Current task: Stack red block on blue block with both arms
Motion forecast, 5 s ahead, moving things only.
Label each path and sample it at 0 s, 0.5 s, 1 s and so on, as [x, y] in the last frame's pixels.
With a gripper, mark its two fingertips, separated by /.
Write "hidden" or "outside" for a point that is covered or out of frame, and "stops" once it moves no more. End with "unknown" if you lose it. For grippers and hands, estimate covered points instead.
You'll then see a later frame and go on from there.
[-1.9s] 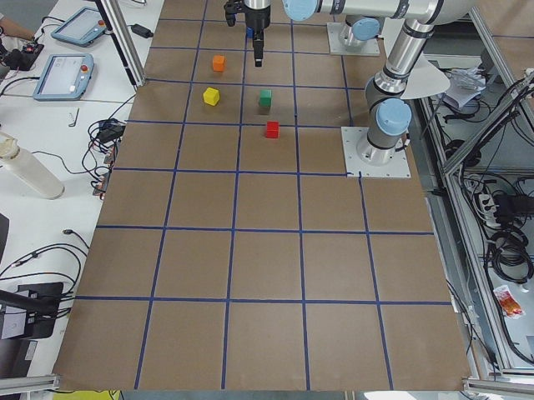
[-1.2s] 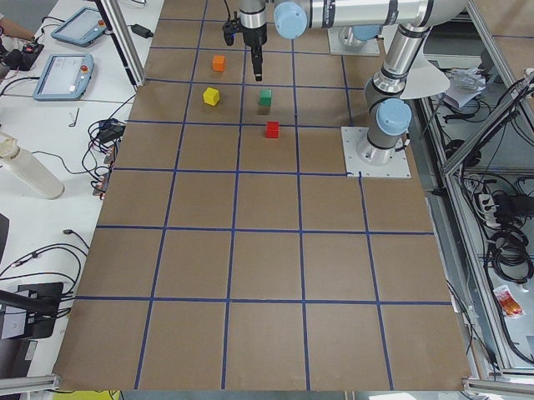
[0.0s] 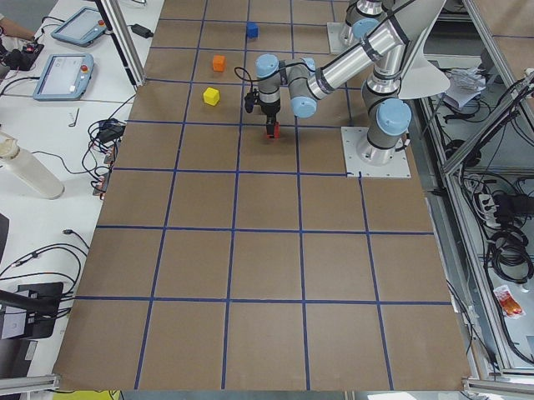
red block: [272, 130] [260, 114] [248, 98] [246, 87] [244, 79] stops
right gripper: [270, 137]/[271, 127] [258, 120]/[259, 111] [246, 103]/[247, 96] [243, 92]/[244, 85] [240, 83]/[241, 76] [232, 85]/[234, 77] [234, 80]/[236, 71] [247, 73]/[247, 64] [257, 68]/[257, 59] stops
left gripper: outside outside outside outside outside outside outside outside [239, 56]/[239, 49] [240, 69]/[240, 62] [241, 83]/[242, 75]

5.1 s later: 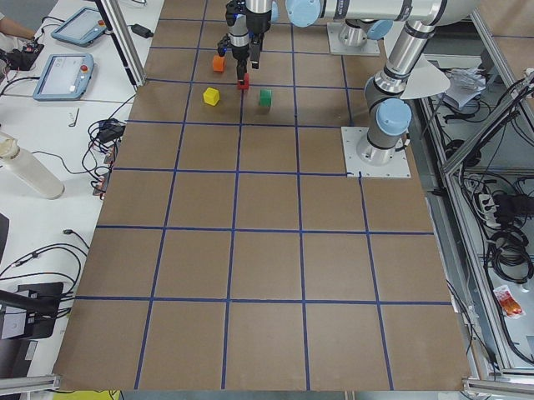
red block: [243, 81] [243, 78] [240, 54] hidden hidden hidden hidden hidden hidden hidden hidden
left gripper: [241, 85]/[242, 78] [243, 82]/[243, 76] [241, 57]/[242, 52] [242, 35]/[243, 30] [248, 26]/[248, 21] [251, 21]/[251, 16] stops

